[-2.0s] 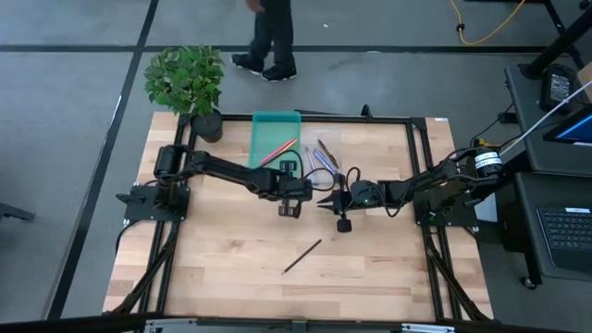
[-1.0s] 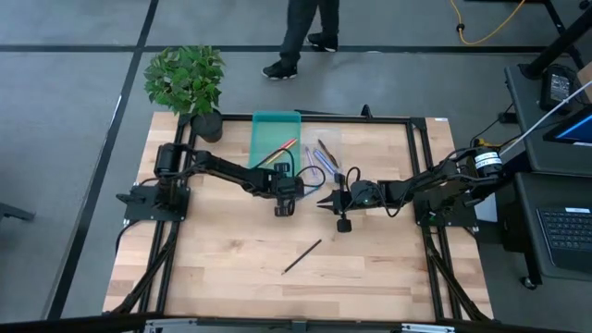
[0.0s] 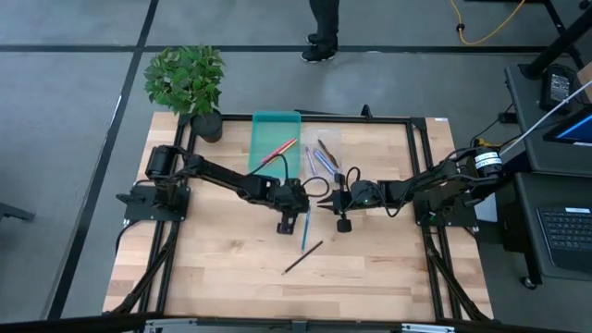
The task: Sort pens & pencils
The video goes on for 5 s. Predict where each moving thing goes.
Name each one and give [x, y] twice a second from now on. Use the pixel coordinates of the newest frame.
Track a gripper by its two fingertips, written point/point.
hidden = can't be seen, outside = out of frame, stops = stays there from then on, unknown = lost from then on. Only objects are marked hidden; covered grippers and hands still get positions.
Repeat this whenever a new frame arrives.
blue pencil: [306, 228] [306, 229] [306, 229] [306, 229] [312, 230] [323, 231] [325, 231] stops
robot's left gripper: [303, 211]/[303, 211] [304, 211]/[306, 215] [306, 220]/[309, 224] [312, 223]/[315, 226] [304, 221]/[307, 224] [307, 222]/[310, 225] [316, 225]/[319, 229] [324, 230]/[326, 235] [326, 230]/[328, 235] [322, 235]/[324, 240] [319, 237]/[320, 241]
robot's right gripper: [318, 206]/[317, 203] [319, 202]/[319, 199] [322, 192]/[323, 189] [323, 190]/[324, 187] [325, 189]/[326, 186] [326, 189]/[326, 186] [326, 189]/[327, 186] [333, 186]/[334, 183] stops

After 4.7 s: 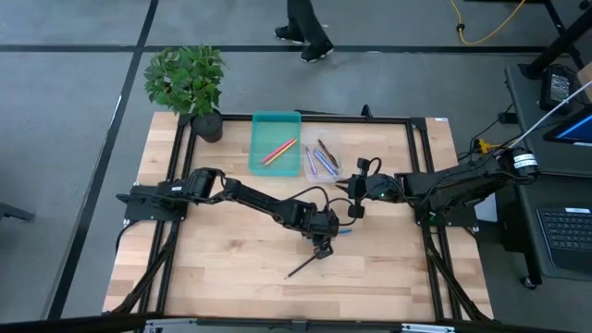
blue pencil: [328, 234] [326, 236] [324, 237] [306, 237] [283, 236] [273, 235] [282, 237] hidden hidden hidden [289, 211]
robot's left gripper: [321, 236]/[323, 241] [318, 238]/[319, 241] [313, 243]/[313, 243] [304, 244]/[304, 244] [294, 246]/[294, 247] [263, 233]/[263, 233] [279, 235]/[279, 235] [276, 236]/[276, 236] [280, 228]/[280, 228] [283, 236]/[283, 236] [295, 236]/[295, 236]
robot's right gripper: [336, 185]/[337, 183] [337, 186]/[337, 183] [337, 186]/[337, 183] [337, 186]/[337, 184] [339, 187]/[339, 185] [341, 189]/[341, 186] [340, 189]/[341, 186] [340, 190]/[341, 187] [340, 190]/[341, 187] [338, 199]/[338, 196] [339, 199]/[339, 196]

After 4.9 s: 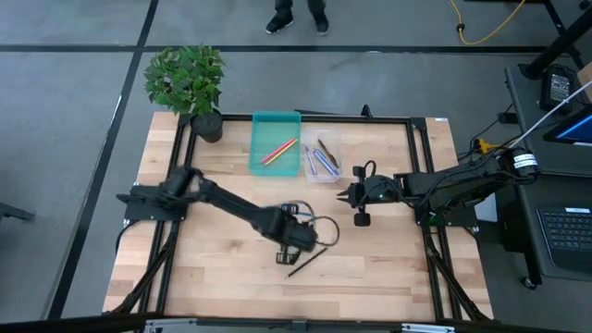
robot's left gripper: [294, 236]/[294, 236] [283, 221]/[283, 221] [288, 206]/[288, 207] [288, 200]/[289, 207] [289, 201]/[289, 208] [286, 202]/[286, 210] [288, 205]/[287, 212] [283, 211]/[282, 218] [287, 210]/[286, 217] stops

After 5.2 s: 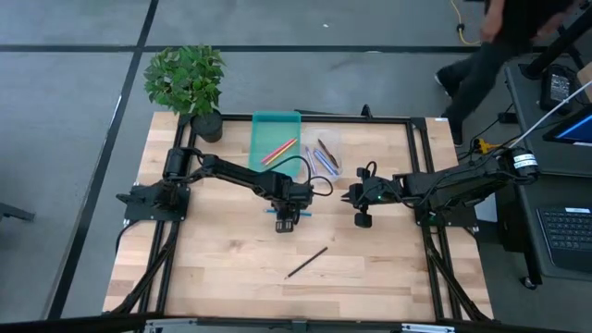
blue pencil: [289, 213] [289, 212] [289, 212] [286, 215] hidden hidden hidden hidden [275, 227] [273, 240] [271, 253]
robot's left gripper: [286, 214]/[286, 219] [286, 217]/[286, 218] [286, 218]/[286, 219] [287, 218]/[287, 218] [283, 214]/[283, 214] [285, 208]/[285, 208] [280, 189]/[280, 189] [284, 176]/[284, 176] [281, 177]/[281, 177] [279, 189]/[279, 189] [271, 212]/[271, 212]

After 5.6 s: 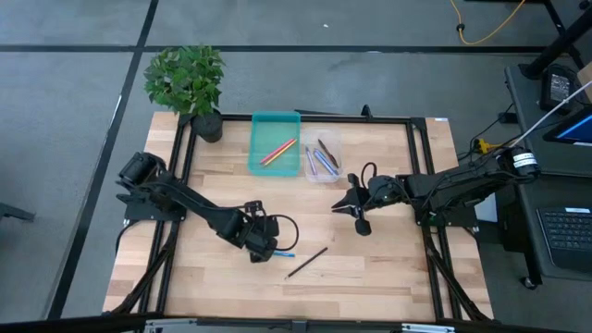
blue pencil: [271, 253] [271, 253] [271, 253] [271, 253] [272, 253] [272, 253] [272, 253] [272, 250] [273, 233] stops
robot's left gripper: [268, 228]/[268, 232] [269, 235]/[270, 243] [269, 251]/[269, 259] [268, 250]/[267, 257] [268, 251]/[268, 256] [268, 254]/[268, 254] [269, 254]/[269, 254] [270, 251]/[270, 252] [272, 250]/[272, 250] [278, 234]/[278, 234] [260, 232]/[260, 233]
robot's right gripper: [332, 211]/[332, 209] [332, 211]/[332, 209] [334, 212]/[333, 209] [334, 213]/[333, 210] [334, 213]/[333, 210] [334, 213]/[333, 210] [334, 213]/[333, 211] [334, 213]/[334, 211] [334, 214]/[334, 211] [330, 214]/[329, 211] [316, 217]/[315, 208]

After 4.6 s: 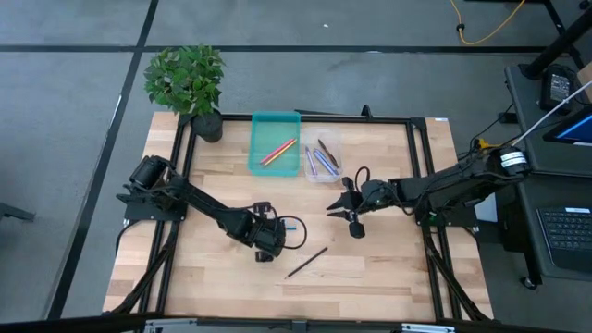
robot's left gripper: [276, 231]/[276, 232] [255, 234]/[255, 234] [245, 229]/[245, 229] [246, 230]/[246, 230] [245, 232]/[245, 232] [247, 228]/[247, 228] [248, 227]/[248, 227] [249, 230]/[249, 230] stops
robot's right gripper: [328, 215]/[327, 211] [310, 217]/[309, 208] [291, 214]/[289, 206] [292, 199]/[291, 199] [293, 211]/[292, 208] stops

